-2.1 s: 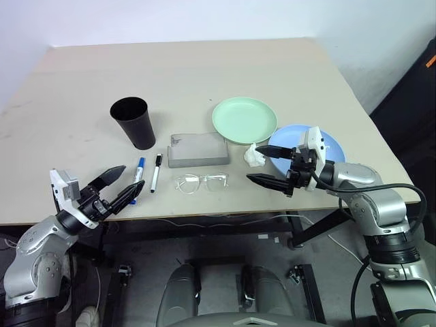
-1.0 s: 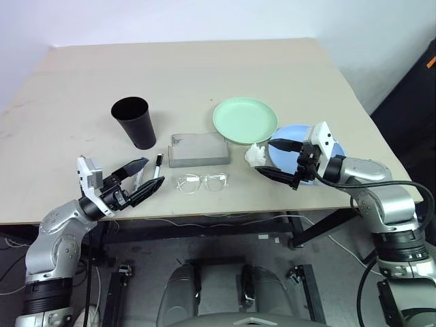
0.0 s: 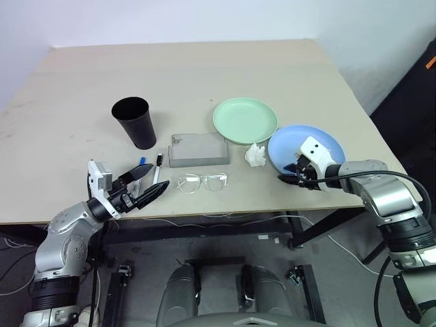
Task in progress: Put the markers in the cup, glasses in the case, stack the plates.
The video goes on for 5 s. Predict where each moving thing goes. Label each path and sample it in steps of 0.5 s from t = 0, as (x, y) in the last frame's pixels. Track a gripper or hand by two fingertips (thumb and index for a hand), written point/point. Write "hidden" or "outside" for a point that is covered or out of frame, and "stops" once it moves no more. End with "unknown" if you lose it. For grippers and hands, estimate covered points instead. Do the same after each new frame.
blue plate: (307, 150) (305, 138) (311, 117) (277, 109) (247, 112) (229, 115) stops
crumpled white tissue: (255, 156) (250, 154) (246, 153) (244, 153) (244, 153) (243, 153) (241, 152) (241, 152) (240, 153) (241, 132) (245, 95)
clear-framed glasses: (202, 183) (198, 182) (193, 184) (192, 183) stops
grey glasses case: (199, 151) (194, 150) (189, 151) (187, 151) stops
left gripper: (154, 165)/(170, 181) (153, 166)/(169, 182) (151, 164)/(168, 181) (140, 163)/(159, 179) (132, 165)/(153, 181) (129, 165)/(150, 180) (132, 162)/(152, 178) (134, 160)/(153, 176) (134, 160)/(152, 176) (135, 159)/(154, 175) (138, 157)/(157, 173)
right gripper: (283, 168)/(277, 177) (290, 154)/(286, 159) (301, 128)/(297, 134) (265, 121)/(261, 126) (236, 126)/(233, 131) (223, 128)/(218, 139) (249, 126)/(237, 145) (255, 138)/(240, 152) (249, 146)/(235, 157) (244, 127)/(236, 135) (243, 90)/(241, 93)

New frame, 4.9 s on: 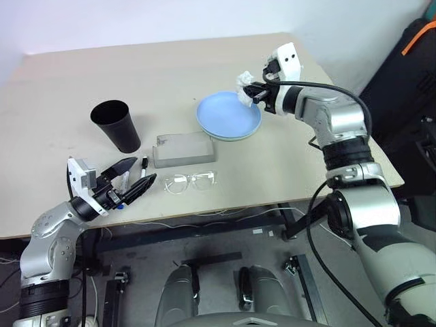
crumpled white tissue: (245, 89) (244, 121) (246, 121) (247, 120) (248, 119) (248, 119) (248, 119) (248, 119) (248, 119) hidden hidden
clear-framed glasses: (190, 183) (189, 183) (189, 183) (190, 183) (190, 183) (190, 184) (190, 183) (191, 181) (188, 172) (179, 142) (181, 142)
left gripper: (138, 157)/(157, 174) (138, 157)/(157, 172) (121, 163)/(140, 179) (121, 173)/(140, 189) (125, 177)/(143, 194) (128, 177)/(146, 194) (129, 175)/(147, 192) stops
right gripper: (245, 87)/(243, 89) (236, 104)/(233, 106) (219, 112)/(208, 134) (196, 149)/(188, 174) (189, 170)/(183, 191) (188, 179)/(186, 184) (189, 178)/(187, 182) (189, 176)/(188, 180) (187, 165)/(186, 168) (180, 132)/(179, 137) (180, 137)/(179, 141)

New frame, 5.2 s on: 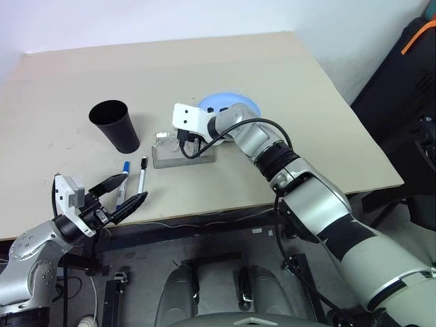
clear-framed glasses: (181, 142) (183, 152) (184, 153) (185, 154) (184, 155) (184, 155) (186, 155) (186, 161) (190, 169) (194, 179) (193, 176)
grey glasses case: (183, 151) (184, 151) (183, 151) (183, 151) (183, 151) (183, 151) (185, 152) (184, 156) (188, 164) (192, 174) (193, 171)
right gripper: (181, 138)/(179, 142) (182, 148)/(181, 153) (183, 146)/(182, 154) (181, 141)/(180, 153) (189, 146)/(187, 160) (201, 154)/(199, 169) (204, 159)/(202, 169) (205, 167)/(204, 172) (212, 174)/(211, 180) (217, 183)/(216, 190) (214, 177)/(216, 195)
human hand: outside outside (426, 158)/(419, 167) (423, 161)/(417, 170) (429, 163)/(421, 170) (431, 158)/(421, 164) (429, 140)/(417, 147) (428, 136)/(415, 141) (430, 137)/(411, 146) (425, 143)/(410, 154) (413, 150)/(407, 160)

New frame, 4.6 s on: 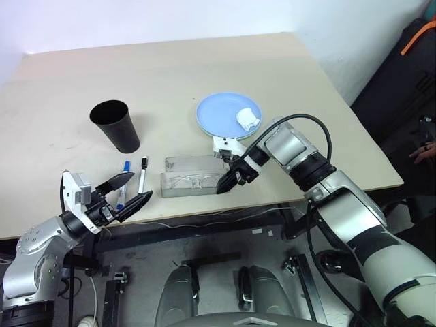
clear-framed glasses: (194, 182) (192, 174) stops
right gripper: (217, 185)/(217, 193) (213, 174)/(215, 196) (212, 173)/(214, 192) (209, 148)/(204, 165) (209, 138)/(202, 158) (209, 140)/(203, 162) (207, 137)/(201, 159) (204, 128)/(198, 149) (200, 127)/(193, 146) (193, 135)/(188, 156) (189, 141)/(187, 154)
human hand: (424, 144)/(410, 156) (410, 152)/(406, 161) (411, 156)/(409, 164) (414, 159)/(414, 168) outside outside outside outside outside outside outside

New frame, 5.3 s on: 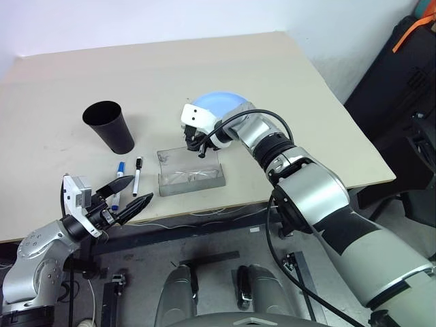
clear-framed glasses: (191, 176) (191, 176) (191, 176) (191, 176) (191, 176) (189, 176) (187, 176) (184, 172) stops
grey glasses case: (190, 170) (190, 170) (190, 170) (190, 170) (191, 170) (189, 170) (187, 169) (183, 167) stops
left gripper: (134, 176)/(153, 193) (136, 172)/(155, 190) (141, 174)/(159, 191) (140, 176)/(158, 194) (140, 178)/(157, 196) (140, 178)/(157, 196) (140, 178)/(158, 196) (141, 178)/(159, 196) (143, 177)/(161, 195) stops
right gripper: (188, 144)/(187, 149) (191, 129)/(190, 134) (187, 119)/(185, 137) (184, 131)/(184, 150) (184, 141)/(185, 160) (186, 144)/(187, 155) (188, 146)/(188, 151) (187, 144)/(187, 150) (189, 144)/(188, 149) (189, 147)/(188, 152) (193, 141)/(189, 160)

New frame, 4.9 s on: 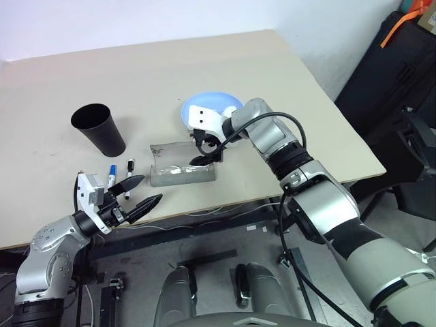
grey glasses case: (183, 164) (183, 164) (183, 164) (183, 165) (183, 170) (183, 173) (184, 172) (183, 172) (186, 171) stops
left gripper: (145, 176)/(162, 194) (145, 176)/(162, 194) (145, 175)/(163, 193) (144, 176)/(162, 193) (140, 176)/(157, 193) (125, 173)/(144, 189) (123, 172)/(142, 189) (91, 172)/(115, 181) (71, 182)/(100, 183) (86, 178)/(114, 177) (91, 177)/(119, 176)
right gripper: (193, 144)/(189, 163) (193, 131)/(188, 145) (197, 126)/(195, 130) (197, 135)/(195, 139) (192, 146)/(190, 151) (193, 165)/(191, 169) (189, 152)/(187, 157) (203, 135)/(199, 156) (231, 126)/(228, 151) (233, 121)/(227, 144) (235, 121)/(229, 142)

